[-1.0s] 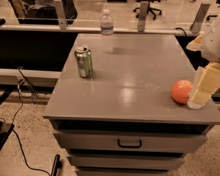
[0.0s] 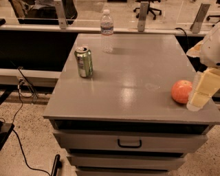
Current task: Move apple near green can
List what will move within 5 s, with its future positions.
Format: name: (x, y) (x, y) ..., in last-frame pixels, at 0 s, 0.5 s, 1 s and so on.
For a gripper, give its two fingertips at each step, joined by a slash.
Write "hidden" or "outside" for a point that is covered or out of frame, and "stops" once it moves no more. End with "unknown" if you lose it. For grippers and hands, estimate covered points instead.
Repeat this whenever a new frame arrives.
red apple: (183, 92) (183, 92) (183, 92) (183, 92) (183, 89) (181, 84) (181, 84) (164, 77) (147, 70) (132, 67) (119, 67)
robot gripper: (192, 109)/(187, 54) (191, 112)/(187, 63) (190, 112)/(189, 69) (185, 106)/(184, 79) (183, 101)/(183, 79) (182, 96)/(181, 74) (181, 96)/(181, 74) (165, 88)/(163, 67) (148, 80)/(146, 60) (134, 77)/(131, 57) (121, 78)/(118, 57)

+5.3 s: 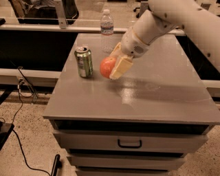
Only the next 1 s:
red apple: (110, 68) (104, 70) (101, 73)
robot gripper: (112, 78)/(109, 58) (107, 79)/(103, 58) (105, 82)/(101, 58)

